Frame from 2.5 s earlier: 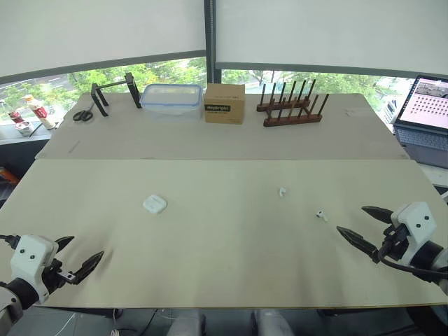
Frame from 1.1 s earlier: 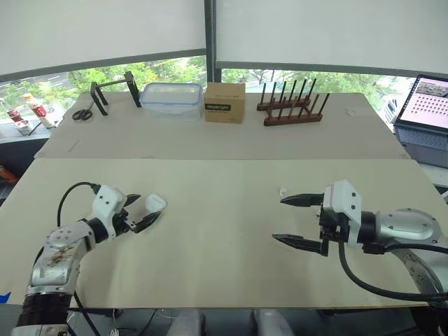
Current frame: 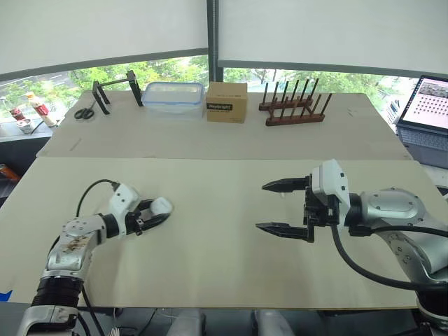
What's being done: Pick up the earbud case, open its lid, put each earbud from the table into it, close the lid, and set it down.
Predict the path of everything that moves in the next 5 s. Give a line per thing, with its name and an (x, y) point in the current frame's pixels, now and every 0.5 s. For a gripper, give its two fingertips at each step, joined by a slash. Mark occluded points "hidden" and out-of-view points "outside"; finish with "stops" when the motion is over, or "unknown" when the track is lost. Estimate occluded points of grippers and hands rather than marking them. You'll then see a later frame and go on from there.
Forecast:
white earbud case: (161, 207) (224, 186) (228, 186) (227, 186) (231, 191) (237, 197) (242, 201) (242, 203) (241, 204) (240, 205) (237, 203)
left gripper: (155, 200)/(170, 214) (224, 172)/(232, 200) (229, 172)/(231, 204) (229, 166)/(233, 204) (230, 171)/(234, 206) (233, 183)/(235, 209) (235, 192)/(236, 209) (236, 193)/(237, 213) (237, 191)/(236, 219) (237, 196)/(237, 212) (232, 197)/(235, 209)
right gripper: (262, 188)/(255, 225) (235, 191)/(220, 208) (227, 189)/(219, 199) (226, 190)/(221, 197) (231, 192)/(227, 200) (239, 194)/(236, 206) (244, 196)/(242, 209) (245, 197)/(242, 211) (244, 197)/(241, 212) (244, 197)/(242, 214) (243, 188)/(242, 213)

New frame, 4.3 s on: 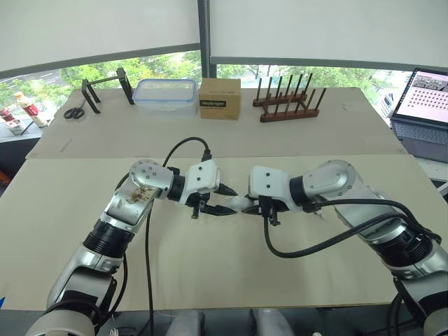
white earbud case: (241, 204) (239, 206) (235, 199) (235, 200) (235, 200) (229, 194) (223, 188) (219, 185) (219, 187) stops
left gripper: (239, 195)/(237, 213) (234, 199)/(236, 211) (228, 195)/(234, 206) (229, 197)/(234, 208) (228, 196)/(234, 207) (222, 192)/(229, 202) (216, 188)/(224, 198) (212, 187)/(219, 196) (212, 189)/(219, 198) stops
right gripper: (244, 197)/(241, 212) (244, 196)/(244, 218) (240, 176)/(239, 205) (242, 177)/(241, 204) (239, 176)/(237, 203) (272, 195)/(265, 219) (306, 214)/(293, 234) (333, 220)/(313, 239) (320, 203)/(297, 216) (284, 188)/(270, 191) (279, 186)/(272, 188)

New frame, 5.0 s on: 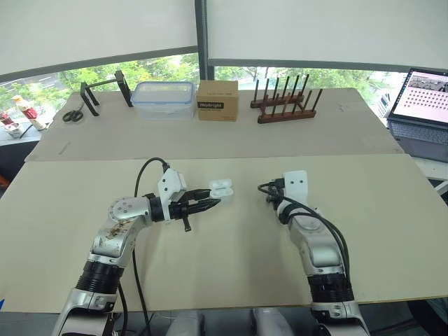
white earbud case: (221, 190) (221, 193) (221, 197) (222, 198) (224, 199) (226, 201) (226, 202) (227, 202) (229, 188) (230, 172) (228, 161)
white earbud: hidden hidden (326, 276) (328, 279) (328, 280) (328, 281) (328, 281) (326, 280) (276, 225) hidden hidden
left gripper: (214, 190)/(221, 200) (213, 194)/(221, 204) (213, 198)/(221, 207) (214, 199)/(222, 209) (216, 200)/(224, 210) (218, 202)/(226, 211) (219, 203)/(227, 212) (219, 203)/(227, 213) (222, 190)/(230, 199) (223, 175)/(232, 183) (222, 164)/(230, 173)
right gripper: (279, 186)/(272, 188) (296, 226)/(294, 232) (314, 266)/(316, 276) (320, 275)/(322, 286) (324, 274)/(325, 288) (329, 273)/(327, 291) (330, 274)/(328, 291) (325, 274)/(324, 286) (274, 221)/(271, 229) (237, 175)/(232, 181) (229, 157)/(222, 160)

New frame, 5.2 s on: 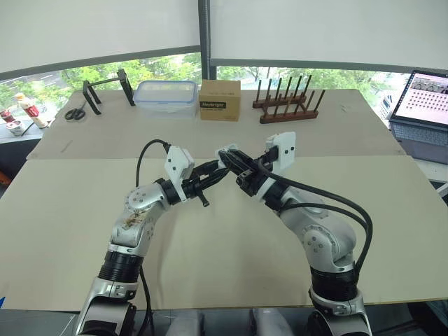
white earbud case: (227, 156) (227, 157) (227, 163) (227, 169) (226, 176) (227, 180) (228, 183) (228, 184) (229, 185) (229, 177) (230, 167)
left gripper: (221, 160)/(230, 169) (221, 161)/(230, 170) (221, 167)/(229, 176) (220, 173)/(229, 181) (219, 179)/(229, 187) (220, 183)/(229, 191) (220, 185)/(230, 194) (221, 186)/(230, 194) (221, 187)/(230, 195) (222, 180)/(231, 188) (223, 170)/(233, 178)
right gripper: (225, 150)/(218, 152) (223, 152)/(217, 155) (255, 189)/(250, 194) (286, 226)/(284, 234) (317, 262)/(317, 274) (318, 265)/(321, 284) (319, 268)/(323, 287) (322, 271)/(324, 286) (324, 274)/(325, 285) (299, 236)/(298, 244) (266, 188)/(264, 192)

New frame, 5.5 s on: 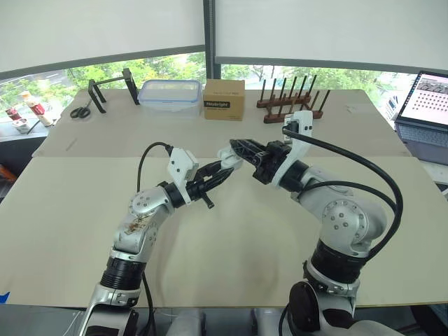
white earbud case: (230, 158) (230, 156) (230, 155) (227, 156) (226, 163) (229, 176) (232, 180) (234, 181) (234, 182) (234, 189) (234, 192)
white earbud: hidden hidden hidden (223, 159) (222, 167) (225, 180) (229, 184) (230, 184) (231, 185) (230, 192) (230, 195)
white earbud: hidden hidden hidden hidden hidden (321, 215) (321, 215) (321, 215) (312, 223) (325, 265) (336, 279)
left gripper: (224, 161)/(234, 168) (224, 160)/(233, 168) (223, 160)/(232, 168) (220, 160)/(230, 168) (219, 166)/(229, 173) (221, 178)/(231, 186) (225, 182)/(234, 191) (226, 183)/(235, 192) (227, 183)/(236, 192) (226, 191)/(235, 200) (226, 194)/(236, 202)
right gripper: (234, 140)/(230, 141) (230, 145)/(225, 146) (225, 150)/(220, 152) (253, 156)/(236, 164) (311, 181)/(291, 193) (367, 231)/(339, 244) (341, 211)/(317, 226) (328, 205)/(310, 215) (312, 217)/(304, 225) (321, 261)/(321, 270) (330, 274)/(332, 285)

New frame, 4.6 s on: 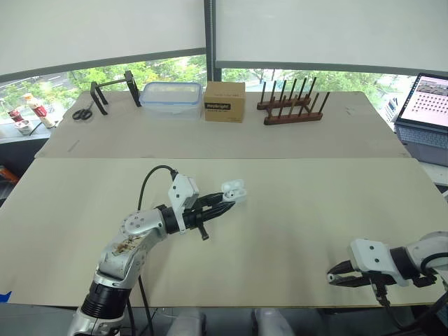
white earbud case: (234, 191) (234, 192) (234, 193) (233, 194) (233, 195) (234, 195) (239, 185) (244, 173) (245, 170) (250, 179) (257, 191)
white earbud: (230, 195) (230, 195) (230, 196) (229, 197) (229, 199) (231, 198) (235, 187) (239, 174) (240, 172) hidden hidden
white earbud: (332, 277) (337, 280) (338, 280) (337, 280) (337, 279) (323, 264) (292, 219) (258, 167) (250, 162) hidden hidden
left gripper: (226, 193)/(235, 202) (226, 194)/(236, 202) (226, 195)/(236, 203) (225, 196)/(235, 204) (225, 197)/(235, 206) (226, 196)/(236, 205) (231, 186)/(240, 195) (236, 173)/(245, 182) (237, 171)/(246, 180) (242, 179)/(251, 189) (249, 188)/(256, 200)
right gripper: (327, 273)/(328, 283) (330, 274)/(333, 285) (332, 275)/(334, 285) (333, 275)/(333, 285) (334, 275)/(333, 285) (322, 260)/(321, 269) (292, 214)/(289, 222) (259, 162)/(253, 169) (250, 157)/(245, 163) (254, 167)/(249, 172) (258, 177)/(254, 182)

